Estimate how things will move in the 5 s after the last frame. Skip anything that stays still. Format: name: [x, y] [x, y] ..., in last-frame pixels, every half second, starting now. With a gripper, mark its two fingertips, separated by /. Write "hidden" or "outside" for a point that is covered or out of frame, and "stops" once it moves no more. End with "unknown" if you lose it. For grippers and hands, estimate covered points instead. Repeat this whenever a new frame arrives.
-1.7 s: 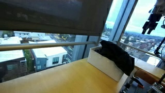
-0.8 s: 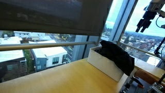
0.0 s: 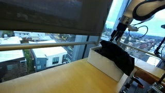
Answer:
black jacket: [117, 56] [117, 57] [117, 55] [116, 49] [114, 38] [111, 27] [103, 23] [86, 27] [69, 32] [70, 39] [77, 46]
gripper: [116, 40]/[111, 41] [117, 50]/[113, 53] [115, 53]/[114, 53] [118, 36]/[118, 36] [116, 12]/[116, 11] outside outside outside outside outside outside

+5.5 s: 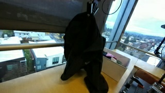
black jacket: [85, 53] [85, 63] [86, 72] stops
navy garment: [101, 54] [101, 54] [101, 54] [101, 54] [101, 54] [101, 54] [101, 54] [101, 54] [102, 54] [104, 51] [104, 39]
peach garment: hidden hidden hidden hidden hidden hidden hidden hidden hidden [110, 57] [109, 48]
pink cloth: [110, 56] [110, 56] [110, 56] [110, 56] [110, 56] [110, 56] [110, 56] [111, 57] [111, 57] [113, 54] [115, 50]
gripper: [89, 20]/[88, 20] [88, 42]/[87, 42] [95, 58]/[95, 59] [97, 58]/[96, 60] [109, 33]/[107, 34] [112, 39]/[110, 40] [107, 52]/[105, 54] [106, 58]/[104, 61] [106, 60]/[104, 62] [107, 55]/[107, 56] [108, 42]/[108, 42]

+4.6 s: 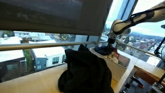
black jacket: [85, 72] [85, 72] [85, 72] [85, 72] [85, 72] [85, 72] [85, 73] [86, 74] [83, 76] [80, 77] [80, 77]
navy garment: [105, 50] [104, 36] [106, 12] hidden [93, 1] [96, 21] [96, 44] [96, 57] [88, 60] [80, 61] [86, 57]
peach garment: [110, 57] [108, 46] [108, 25] [105, 6] [103, 14] [101, 34] [104, 54] [106, 66] [100, 69] [93, 71] [94, 68]
pink cloth: [115, 53] [115, 49] [113, 39] [110, 23] [110, 31] [108, 46] [111, 63] [111, 74] [109, 76] [107, 77] [108, 75]
cream and olive socks: [116, 61] [117, 59] [115, 58] [114, 59] stops
gripper: [107, 53]/[107, 54] [109, 38]/[109, 38] [111, 15]/[111, 15] outside [106, 2]/[106, 2] [102, 24]/[102, 24] [101, 47]/[101, 47] [102, 61]/[102, 61] [93, 70]/[93, 70] [87, 62]/[87, 62] [96, 49]/[96, 49]

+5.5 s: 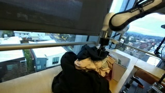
peach garment: [95, 65] [93, 68] stops
cream and olive socks: [114, 59] [114, 59] [114, 59] [114, 59] [114, 60] [114, 62] [113, 64] [113, 64] [112, 60] [112, 45] [109, 31]
gripper: [99, 59]/[99, 59] [98, 59]/[97, 60] [106, 42]/[102, 43] [112, 45]/[109, 46] [113, 54]/[110, 56] [112, 63]/[109, 65] [112, 66]/[108, 68] [110, 66]/[108, 67] [109, 64]/[108, 64] [111, 47]/[110, 47] [111, 29]/[111, 28]

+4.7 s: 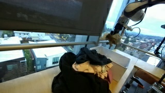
navy garment: [92, 56] [92, 56] [92, 58] [92, 60] [92, 62] stops
cream and olive socks: [112, 39] [108, 27] [103, 33] [97, 47] [94, 58] [95, 57] [96, 56] [97, 53] [97, 53] [96, 54] [96, 55]
gripper: [112, 41]/[111, 41] [109, 26]/[108, 25] [100, 36]/[99, 36] [97, 48]/[96, 48] [94, 63]/[93, 64] [94, 64]/[92, 66] [99, 54]/[95, 55] [103, 50]/[99, 50] [101, 49]/[97, 50] [97, 53]/[93, 55] [98, 53]/[94, 55]

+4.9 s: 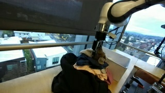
gray checkered cloth: hidden hidden hidden hidden hidden hidden hidden hidden [106, 55] [104, 51] [99, 44]
gripper: [98, 53]/[94, 55] [99, 48]/[95, 49] [107, 38]/[104, 38] [108, 47]/[104, 48] [106, 55]/[102, 56] [106, 62]/[102, 64] [105, 65]/[103, 67] [104, 62]/[103, 63] [105, 55]/[105, 55] [104, 48]/[104, 48] [101, 39]/[101, 39]

